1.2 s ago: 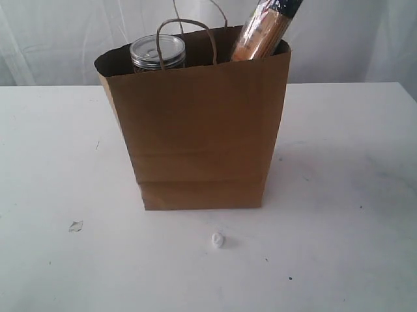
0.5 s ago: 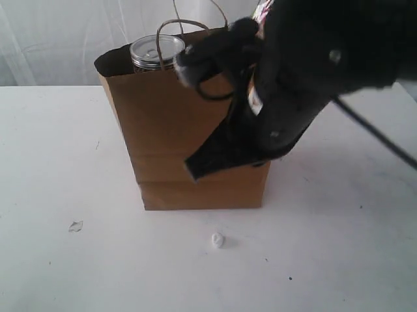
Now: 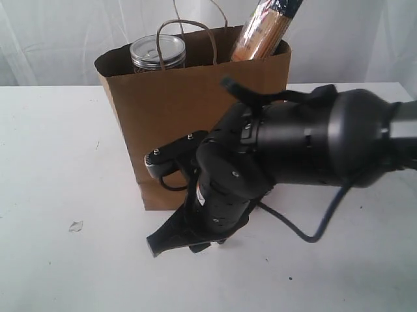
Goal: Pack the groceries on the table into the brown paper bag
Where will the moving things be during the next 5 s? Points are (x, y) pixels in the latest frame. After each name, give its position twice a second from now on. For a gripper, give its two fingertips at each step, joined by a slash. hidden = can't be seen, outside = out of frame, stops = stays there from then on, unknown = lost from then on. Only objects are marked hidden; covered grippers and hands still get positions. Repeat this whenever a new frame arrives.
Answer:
small white candy: (218, 240) (218, 240) (218, 240) (219, 240) (222, 239) (208, 240) hidden hidden hidden hidden hidden
robot's right gripper: (192, 241)/(215, 228) (206, 232)/(230, 227) (205, 234)/(227, 230) (210, 241)/(225, 237) (215, 242)/(229, 238) (197, 240)/(213, 237) (57, 117)/(82, 119) outside outside outside outside

